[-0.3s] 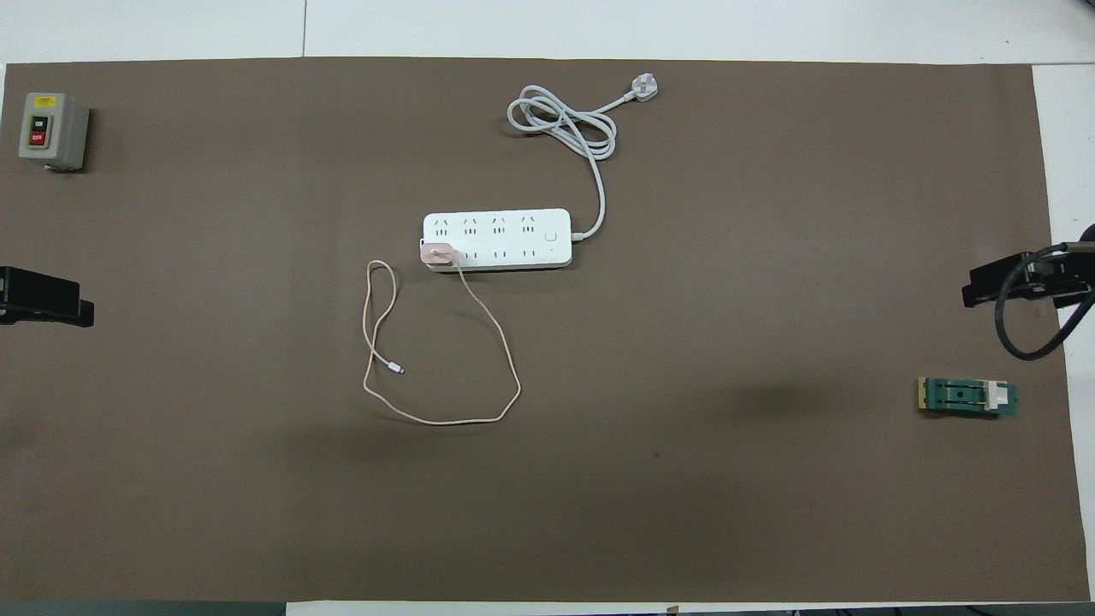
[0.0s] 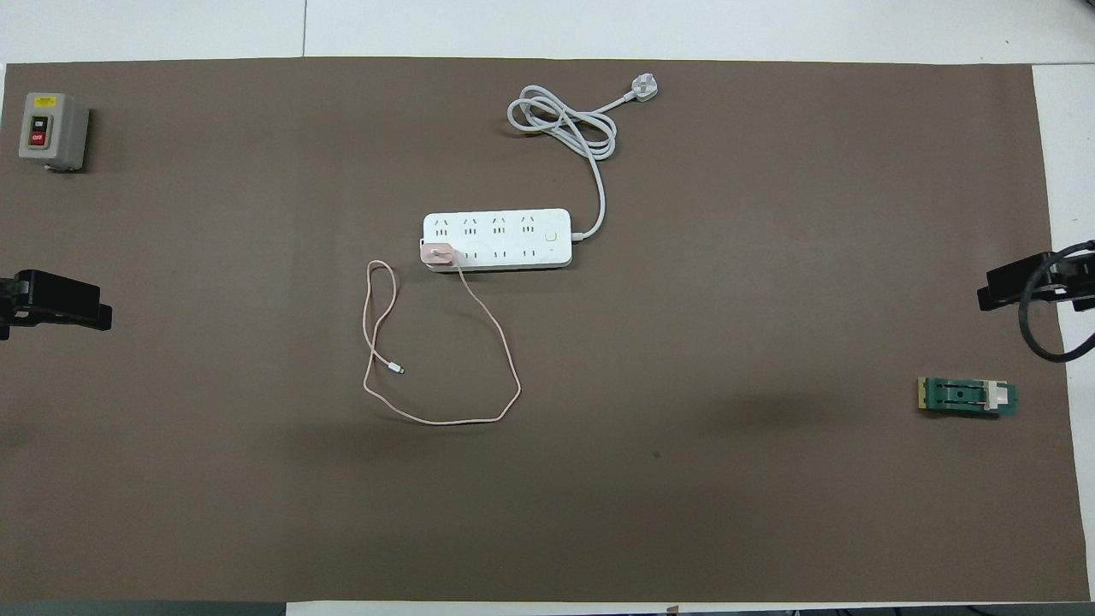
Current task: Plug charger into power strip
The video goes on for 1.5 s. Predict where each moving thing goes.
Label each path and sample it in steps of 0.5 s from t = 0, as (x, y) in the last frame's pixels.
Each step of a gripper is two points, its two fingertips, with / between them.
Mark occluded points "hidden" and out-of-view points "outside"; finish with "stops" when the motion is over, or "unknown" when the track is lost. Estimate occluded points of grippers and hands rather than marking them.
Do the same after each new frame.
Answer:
robot's left gripper: (99, 319)/(2, 329) (101, 292)/(5, 305) stops

